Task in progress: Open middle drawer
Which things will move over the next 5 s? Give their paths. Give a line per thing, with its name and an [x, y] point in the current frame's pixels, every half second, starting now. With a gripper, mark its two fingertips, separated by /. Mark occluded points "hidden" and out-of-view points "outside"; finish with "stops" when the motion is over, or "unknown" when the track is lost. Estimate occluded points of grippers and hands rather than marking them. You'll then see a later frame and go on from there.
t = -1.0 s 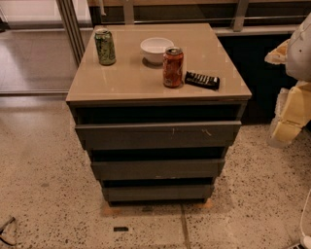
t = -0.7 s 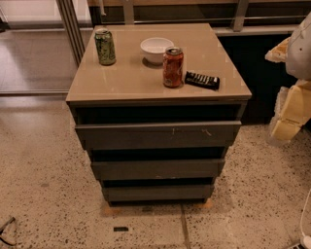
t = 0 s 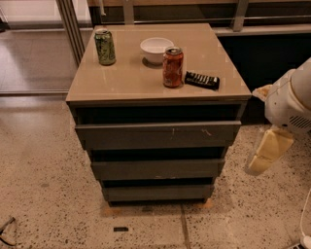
robot gripper: [253, 93]/[250, 173] [233, 123]/[230, 192] [216, 150]/[216, 210] [218, 153]/[217, 213] [218, 158]/[221, 217] [215, 160]/[218, 216] [211, 161]/[215, 215] [207, 161]/[210, 213] [202, 161]/[205, 212] [194, 160]/[198, 209] [189, 158]/[193, 205]

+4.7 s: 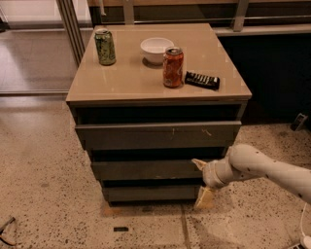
gray drawer: [158, 164] [158, 164] [158, 164] [158, 164] [158, 164] [158, 164] [158, 164] [158, 165] [158, 167] [157, 169] [157, 172]
robot gripper: [192, 160]/[196, 209] [187, 156]/[191, 204] [185, 154]/[189, 200] [186, 153]/[188, 198] [187, 152]/[188, 196] [186, 152]/[187, 194] [186, 153]/[187, 196] [188, 155]/[188, 197] [189, 158]/[190, 200] [191, 162]/[193, 204] [192, 166]/[196, 210]

